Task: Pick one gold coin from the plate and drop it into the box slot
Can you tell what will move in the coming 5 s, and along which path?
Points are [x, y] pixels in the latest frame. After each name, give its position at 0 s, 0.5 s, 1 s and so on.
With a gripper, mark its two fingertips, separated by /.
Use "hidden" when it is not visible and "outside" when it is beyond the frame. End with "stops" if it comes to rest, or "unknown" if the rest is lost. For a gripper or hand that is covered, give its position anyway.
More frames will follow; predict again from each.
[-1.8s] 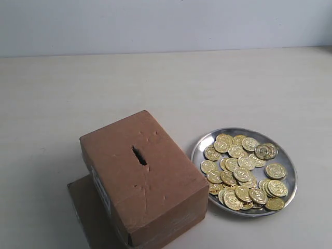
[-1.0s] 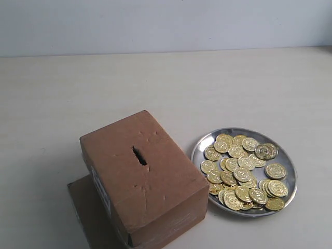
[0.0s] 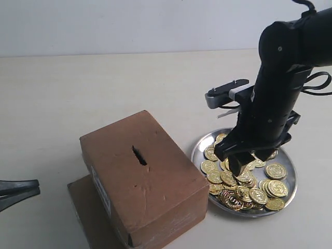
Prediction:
gold coin: [242, 174] [243, 175] [244, 175] [244, 175] [245, 175] [247, 174] [247, 173] [232, 167] [173, 177] [136, 215] [135, 237]
robot's left gripper: [42, 186]/[42, 186] [42, 182]/[43, 183] [42, 181]/[42, 182] [42, 181]/[42, 181] [42, 181]/[42, 181] [41, 182]/[42, 183] [41, 182]/[42, 183] [42, 183]/[42, 183] [57, 184]/[53, 217] [135, 190]/[117, 221] [144, 221]/[134, 233]
robot's right gripper: [233, 172]/[259, 159] [231, 179]/[256, 167] [229, 176]/[253, 164] [230, 175]/[252, 165] [231, 179]/[252, 169] [235, 178]/[253, 170] [235, 179]/[252, 171] [223, 178]/[238, 170] [177, 131]/[189, 122] outside/[139, 221] outside/[141, 221]

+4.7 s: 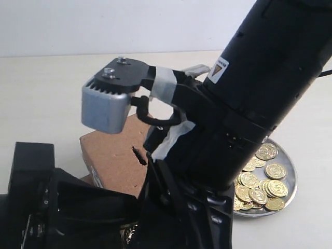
gold coin: [133, 234] [137, 238] [141, 238] [141, 207] [136, 142] hidden hidden hidden hidden hidden hidden
robot's left gripper: [143, 210]/[124, 236] [146, 221]/[137, 232] [143, 225]/[142, 226] [135, 183]/[134, 185] [134, 130]/[133, 131] [137, 143]/[136, 143] [136, 145]/[131, 148] [114, 101]/[113, 103] [33, 71]/[33, 72] [23, 174]/[23, 175] [18, 176]/[18, 177]
robot's right gripper: outside/[140, 221] outside/[142, 221] outside/[143, 221] [189, 140]/[202, 97] [291, 108]/[300, 50] [321, 147]/[325, 84] [321, 147]/[325, 84] outside outside outside outside

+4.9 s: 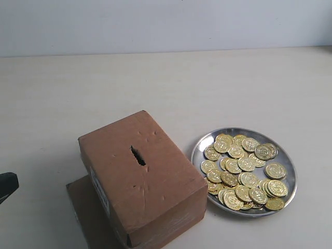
robot's left gripper: [18, 176]/[18, 177] [18, 176]/[18, 177] outside outside stops

